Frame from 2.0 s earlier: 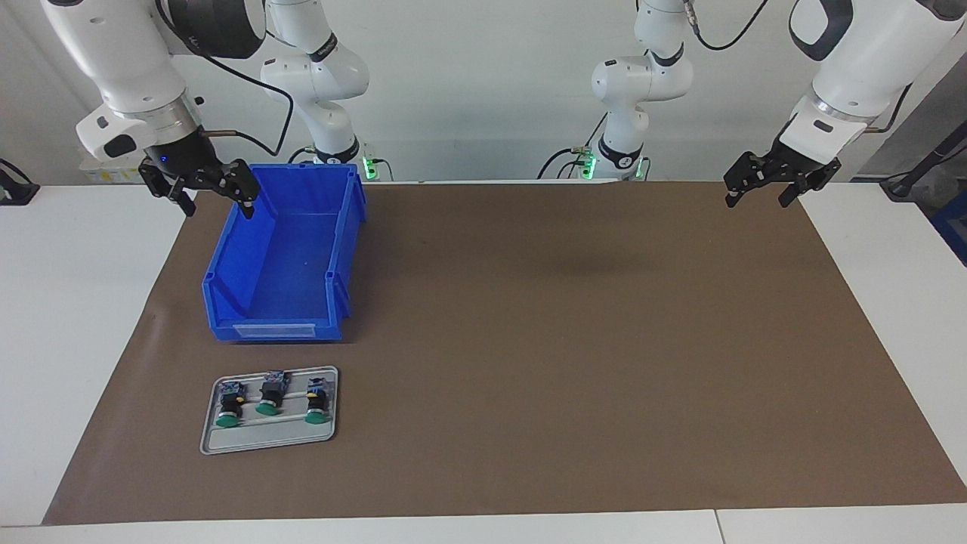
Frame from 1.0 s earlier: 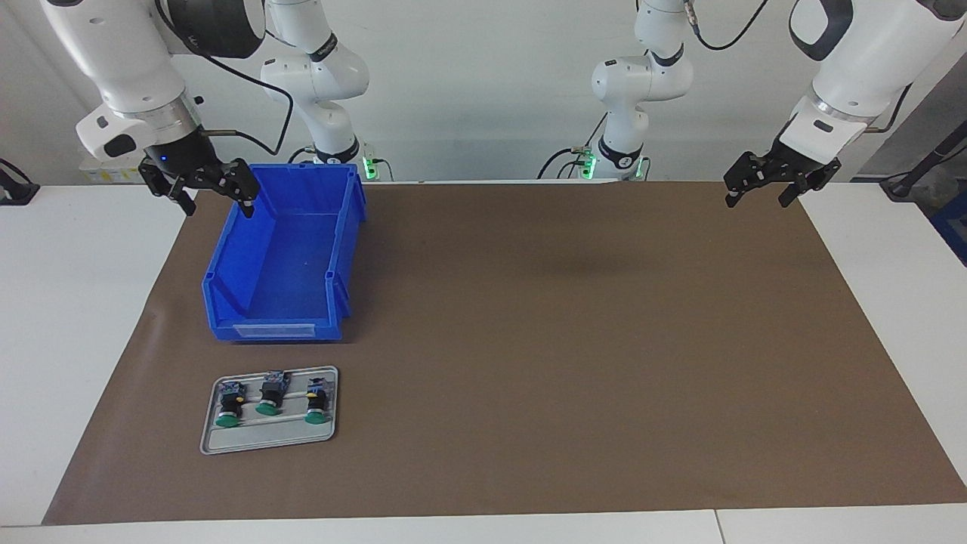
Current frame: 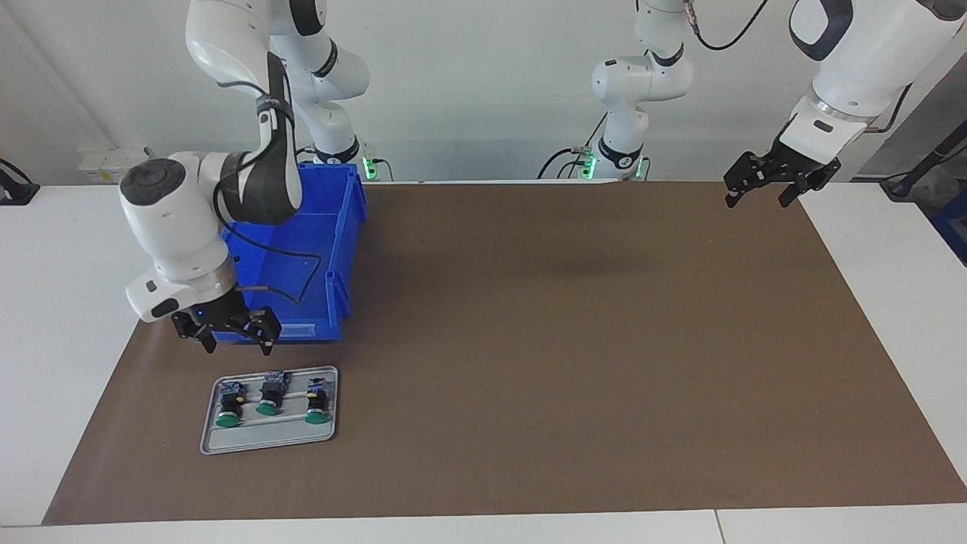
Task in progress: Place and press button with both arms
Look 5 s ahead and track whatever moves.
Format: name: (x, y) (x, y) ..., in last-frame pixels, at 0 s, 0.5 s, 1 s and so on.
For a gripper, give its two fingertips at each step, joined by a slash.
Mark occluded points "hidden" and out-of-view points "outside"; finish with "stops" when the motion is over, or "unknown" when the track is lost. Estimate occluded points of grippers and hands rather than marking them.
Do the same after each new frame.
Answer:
green push button: (272, 393) (272, 393) (272, 393) (266, 391) (279, 369) (390, 330) (502, 291) (520, 297) (530, 302) stops
robot's right gripper: (213, 347)/(265, 350) (236, 389)/(283, 392) (255, 396)/(288, 398) (256, 396)/(275, 399) (270, 359)/(281, 373) (404, 315)/(408, 332) (496, 285)/(499, 301) (525, 299)/(529, 312) (525, 296)/(529, 310) (519, 270)/(532, 300) (422, 251)/(447, 281)

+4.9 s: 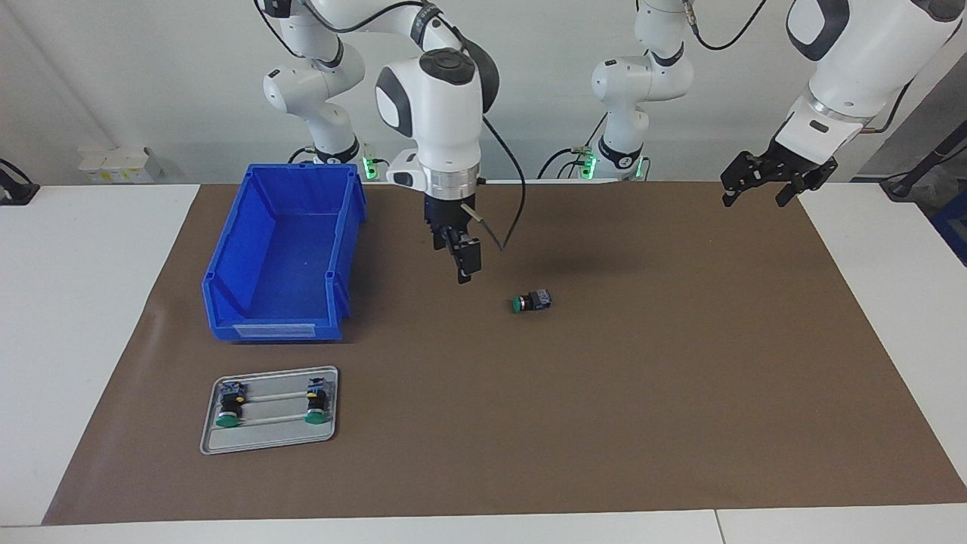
robot's left gripper: (732, 202)/(781, 202) (701, 200)/(752, 203) (609, 205)/(659, 223) (573, 188)/(609, 217) (561, 193)/(590, 223) (540, 223)/(560, 250) (528, 258)/(544, 288) (525, 279)/(539, 306) (519, 284)/(533, 311) (510, 287)/(525, 314) (510, 289)/(524, 315)
robot's right gripper: (440, 250)/(463, 281) (310, 248)/(344, 275) (235, 219)/(280, 239) (172, 212)/(219, 228) (166, 180)/(215, 192) (178, 191)/(234, 196) (185, 186)/(240, 189) stops

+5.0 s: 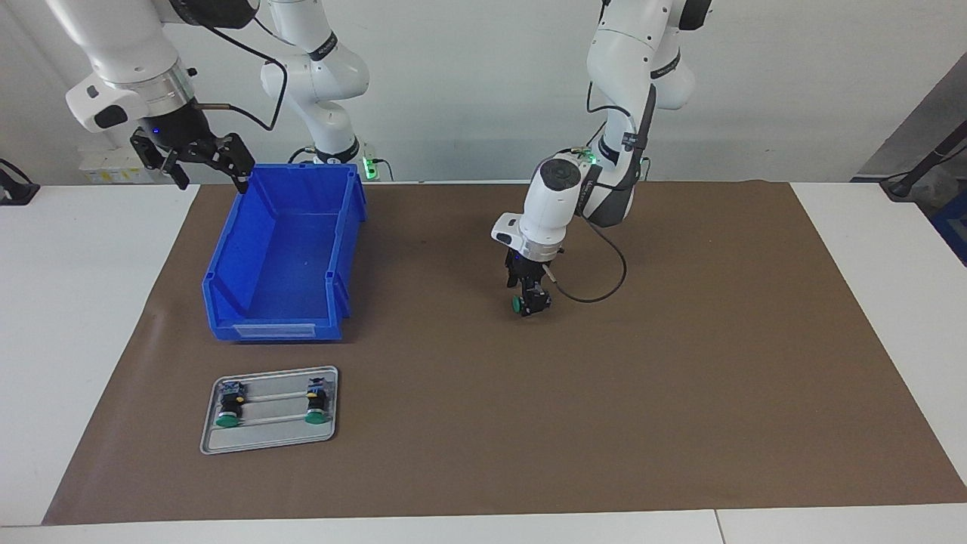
green push button: (530, 302) (530, 302) (530, 301) (529, 300) (536, 303) (556, 314) (592, 310) (614, 304) (614, 293) (599, 284) (579, 281)
robot's left gripper: (510, 289)/(524, 315) (511, 292)/(523, 315) (510, 294)/(521, 314) (511, 298)/(518, 311) (520, 307)/(528, 320) (539, 318)/(550, 332) (569, 306)/(579, 322) (605, 296)/(615, 313) (600, 284)/(608, 300) (588, 274)/(595, 290) (572, 272)/(579, 289)

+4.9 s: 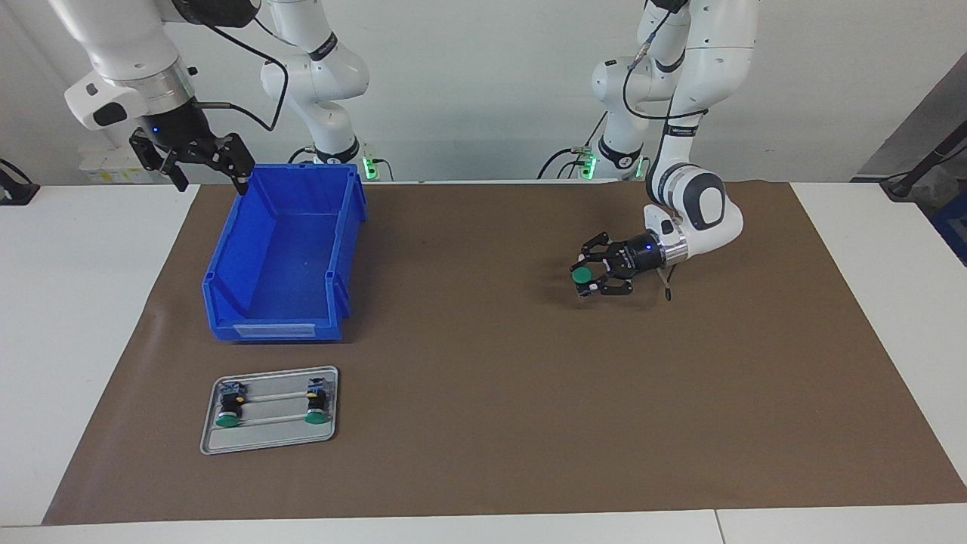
green push button: (582, 281) (566, 283) stops
robot's left gripper: (576, 273)/(583, 289) (556, 272)/(562, 288) (556, 272)/(562, 289) (555, 267)/(564, 292) (558, 264)/(568, 293) (568, 265)/(577, 298) (585, 254)/(592, 297) (603, 239)/(615, 291) (570, 240)/(602, 273) (541, 244)/(579, 259) (566, 269)/(570, 269)

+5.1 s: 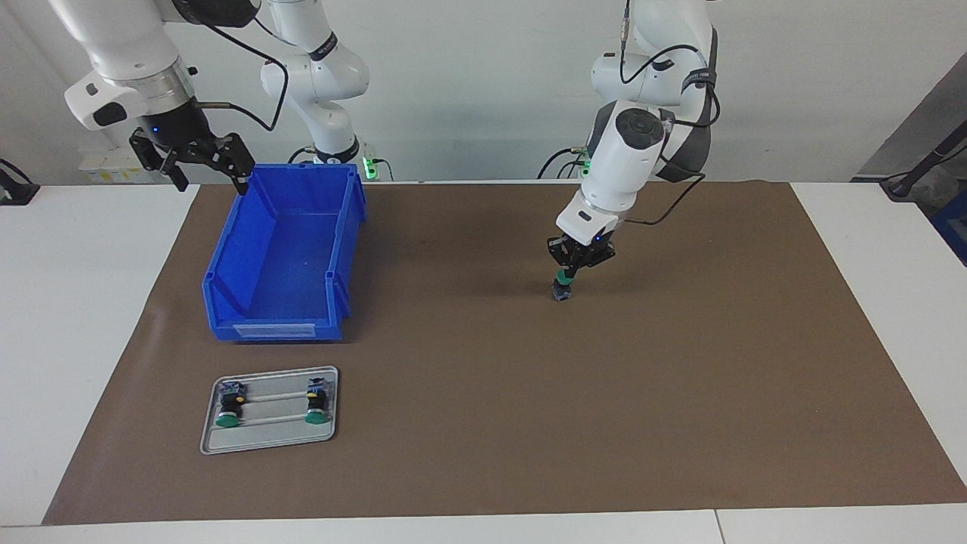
robot's left gripper: (566, 273)/(570, 273) (566, 278)/(569, 278) (567, 281)/(569, 281) (568, 286)/(570, 286) (578, 271)/(586, 271) (683, 248)/(700, 248) (715, 208)/(737, 207) (698, 218)/(747, 219) (702, 221)/(752, 222) (717, 222)/(769, 222) (719, 223)/(771, 222)
robot's right gripper: (185, 187)/(241, 191) (185, 187)/(241, 191) (185, 187)/(241, 191) (185, 187)/(241, 191) (185, 187)/(241, 191) (185, 187)/(241, 191) (185, 187)/(241, 191) (228, 197)/(284, 197) (390, 236)/(440, 232) (504, 250)/(548, 250) (534, 272)/(574, 268)

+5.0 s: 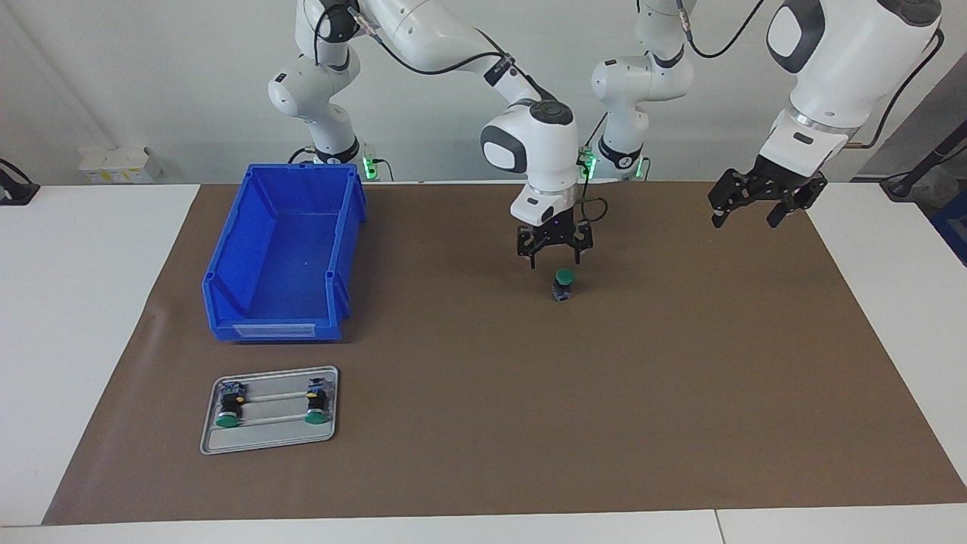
green push button: (562, 286) (562, 286) (562, 286) (563, 286) (535, 282) (460, 294) (288, 294) (274, 289) (283, 295) stops
robot's right gripper: (534, 271)/(574, 267) (540, 282)/(578, 275) (544, 283)/(574, 276) (555, 283)/(565, 281) (527, 278)/(539, 276) (412, 293)/(426, 292) (252, 277)/(266, 276) (269, 282)/(282, 281) (283, 288)/(294, 287) stops

